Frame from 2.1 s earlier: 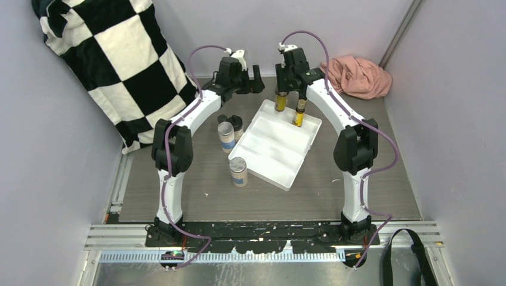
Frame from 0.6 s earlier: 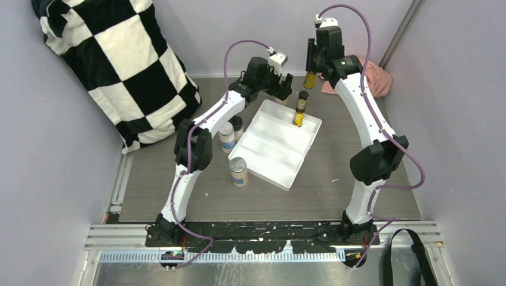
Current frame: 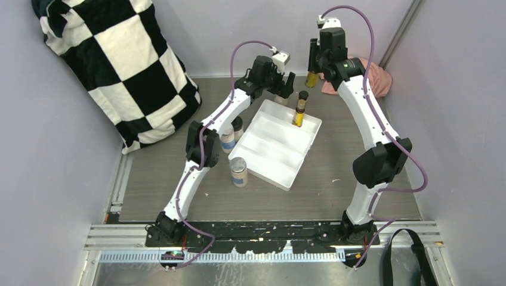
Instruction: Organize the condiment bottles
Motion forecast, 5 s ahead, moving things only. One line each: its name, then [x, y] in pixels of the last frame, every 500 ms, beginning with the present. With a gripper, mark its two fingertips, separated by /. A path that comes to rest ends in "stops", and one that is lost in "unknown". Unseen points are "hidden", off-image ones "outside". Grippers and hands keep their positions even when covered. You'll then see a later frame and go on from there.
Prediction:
black-lidded jar of beige seasoning: [281, 94] [281, 94] [281, 94] [281, 94] [281, 94] [281, 94] [280, 94] [278, 93] [276, 88] [271, 78] [266, 81]
robot's left gripper: [275, 82]/[292, 91] [274, 84]/[291, 92] [274, 85]/[291, 92] [274, 89]/[291, 97] [275, 88]/[290, 94] [277, 87]/[288, 91] [275, 86]/[287, 90] [273, 86]/[285, 90] [272, 77]/[284, 81] [268, 63]/[281, 68] [260, 65]/[275, 70]

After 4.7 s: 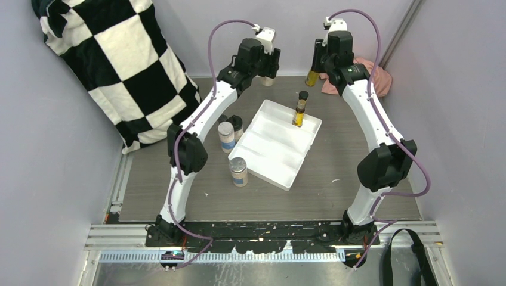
yellow oil bottle: [314, 75] [305, 76] [297, 76] [286, 83] [277, 90] [276, 94] [276, 96] [275, 99] [275, 102] stops
black-lidded jar of beige seasoning: [267, 75] [264, 87] [262, 99] [261, 108] [261, 115] [262, 117] [262, 119] [263, 121] stops
robot's left gripper: [264, 62]/[278, 67] [259, 69]/[275, 74] [255, 85]/[271, 89] [252, 99]/[267, 101] [254, 103]/[269, 106] [255, 106]/[270, 108] [257, 108]/[271, 111] [257, 112]/[271, 114] [258, 113]/[272, 116] stops
robot's right gripper: [315, 61]/[323, 61] [310, 60]/[318, 60] [298, 60]/[306, 60] [282, 71]/[289, 70] [275, 77]/[282, 76] [273, 80]/[281, 79] [272, 86]/[279, 84] [271, 88]/[278, 86] [270, 93]/[277, 91] stops

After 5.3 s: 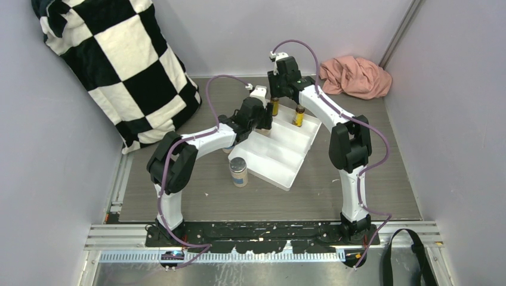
robot's right gripper: [271, 93]/[278, 91] [270, 92]/[277, 91] [271, 93]/[278, 92] [270, 98]/[281, 96] [270, 99]/[282, 97] [270, 97]/[282, 95] [270, 97]/[282, 95] [269, 92]/[283, 89] [270, 86]/[284, 83] [277, 78]/[292, 76] [289, 79]/[304, 78]

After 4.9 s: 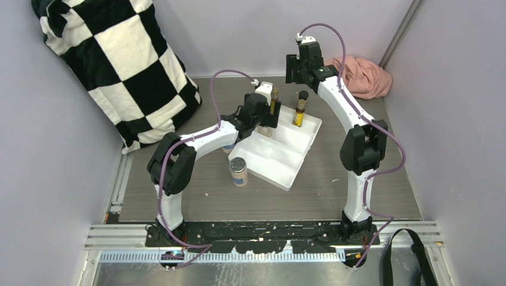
small black-capped spice bottle: [302, 100] [302, 100] [302, 100] [302, 100] [302, 100] [302, 100] [302, 99] [303, 95] [300, 93] [291, 101] hidden
robot's left gripper: [257, 112]/[277, 117] [256, 101]/[276, 106] [254, 96]/[275, 101] [254, 96]/[274, 101] [253, 99]/[273, 104] [253, 98]/[274, 103] [253, 98]/[274, 103] [252, 98]/[273, 103] [247, 94]/[268, 98] [235, 91]/[258, 93] [225, 93]/[249, 93]
robot's right gripper: [287, 78]/[302, 77] [298, 79]/[313, 80] [298, 92]/[313, 93] [298, 97]/[312, 98] [297, 94]/[310, 96] [298, 97]/[308, 99] [299, 97]/[308, 98] [300, 92]/[310, 93] [300, 76]/[311, 77] [284, 82]/[296, 81] [290, 119]/[302, 116]

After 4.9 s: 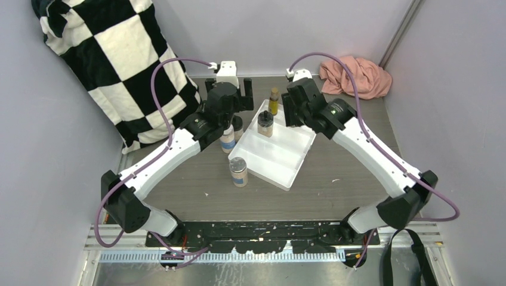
robot's left gripper: [225, 93]/[250, 93] [222, 94]/[246, 94] [221, 97]/[245, 96] [221, 98]/[245, 98] [222, 99]/[246, 98] [222, 101]/[248, 101] [222, 97]/[247, 97] [220, 100]/[244, 102] [219, 108]/[242, 110] [224, 114]/[246, 117] [224, 116]/[245, 118]
robot's right gripper: [288, 117]/[301, 114] [289, 148]/[300, 145] [284, 151]/[296, 149] [280, 151]/[291, 149] [279, 150]/[290, 148] [278, 151]/[289, 149] [275, 151]/[291, 148] [277, 143]/[293, 141] [281, 130]/[299, 129] stops

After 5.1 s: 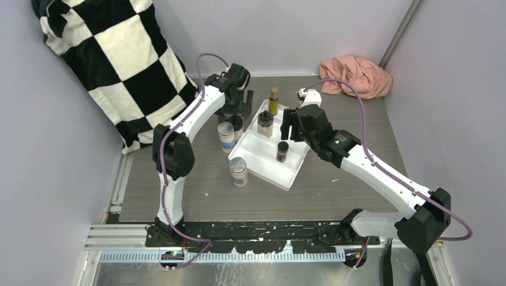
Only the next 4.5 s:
black-lidded jar of white seasoning: [236, 127] [236, 127] [236, 127] [236, 127] [236, 127] [237, 127] [237, 125] [239, 119] [241, 113] [244, 107]
robot's left gripper: [224, 116]/[245, 118] [223, 120]/[244, 122] [223, 122]/[243, 124] [224, 124]/[243, 126] [227, 124]/[241, 126] [227, 124]/[241, 126] [228, 122]/[243, 124] [231, 115]/[245, 116] [232, 105]/[247, 106] [233, 101]/[248, 103]
robot's right gripper: [282, 128]/[299, 127] [282, 128]/[300, 127] [282, 129]/[300, 128] [282, 129]/[300, 128] [282, 129]/[300, 128] [282, 128]/[299, 128] [281, 128]/[299, 128] [281, 129]/[299, 129] [282, 128]/[300, 128] [302, 114]/[320, 118]

